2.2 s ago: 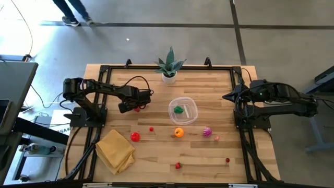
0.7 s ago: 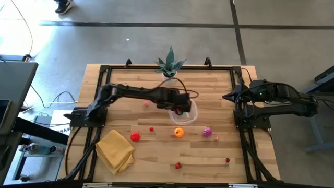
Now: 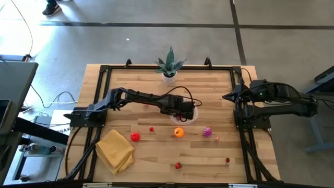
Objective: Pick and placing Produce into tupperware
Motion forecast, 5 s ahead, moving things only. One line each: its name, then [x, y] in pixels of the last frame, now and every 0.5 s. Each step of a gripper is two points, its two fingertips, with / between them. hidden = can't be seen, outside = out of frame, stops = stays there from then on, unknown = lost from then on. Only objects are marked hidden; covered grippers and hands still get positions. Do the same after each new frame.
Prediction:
robot's left gripper: [176, 112]/[183, 114] [176, 113]/[183, 114] [176, 113]/[184, 114] [176, 110]/[184, 112] [149, 101]/[158, 101] [145, 100]/[155, 101] [142, 101]/[153, 101] [143, 105]/[151, 104] [143, 106]/[150, 104] stops

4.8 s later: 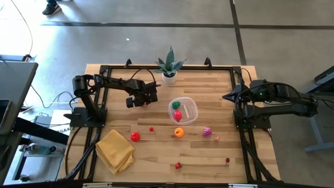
large pink toy fruit: [177, 115] [177, 115] [177, 115] [179, 115] [182, 116] [185, 116] stops
small pink toy fruit: [145, 104] hidden hidden hidden hidden hidden hidden hidden [174, 115] stops
robot's left gripper: [143, 106]/[147, 105] [146, 104]/[150, 103] [157, 101]/[161, 101] [170, 107]/[174, 108] [174, 112]/[178, 113] [173, 112]/[177, 113] [173, 112]/[177, 113] [173, 112]/[177, 114] [172, 112]/[177, 114] [170, 111]/[177, 113] [153, 107]/[160, 108]

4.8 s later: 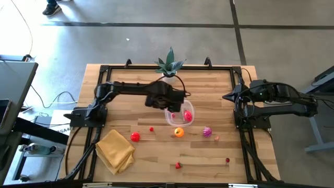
robot's left gripper: [161, 107]/[168, 109] [145, 113]/[152, 114] [149, 123]/[155, 124] [136, 129]/[143, 130] [130, 137]/[137, 134] [131, 137]/[137, 134] [132, 138]/[140, 133] [130, 139]/[141, 134] stops

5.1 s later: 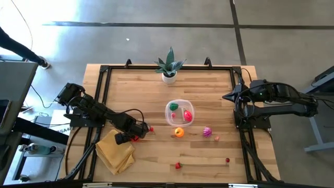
red toy tomato: [135, 137] [134, 137] [134, 136] [134, 136] [134, 136] [135, 135] [148, 123] [170, 110] [178, 109] [186, 107] [186, 107]
robot's left gripper: [132, 140]/[140, 136] [132, 140]/[140, 136] [132, 140]/[140, 136] [132, 140]/[140, 136] [132, 139]/[140, 136] [133, 138]/[141, 134] [145, 124]/[154, 121] [166, 111]/[175, 111] [171, 113]/[179, 112] [165, 112]/[173, 112] [150, 123]/[159, 122]

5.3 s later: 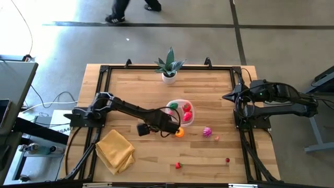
robot's left gripper: [150, 129]/[159, 126] [148, 131]/[157, 127] [147, 132]/[156, 128] [147, 131]/[155, 128] [148, 131]/[153, 128] [149, 131]/[153, 129] [149, 131]/[152, 129] [150, 130]/[154, 128] [163, 115]/[167, 114] [174, 111]/[178, 111] [174, 115]/[177, 115]

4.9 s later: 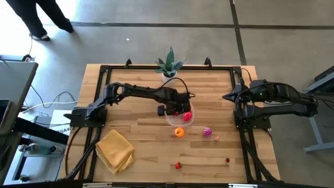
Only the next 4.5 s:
robot's left gripper: [175, 115]/[179, 114] [175, 117]/[178, 116] [174, 116]/[179, 116] [173, 119]/[178, 119] [173, 134]/[178, 134] [174, 134]/[185, 134] [176, 135]/[187, 134] [174, 135]/[186, 135] [175, 135]/[186, 135] [176, 134]/[183, 133]

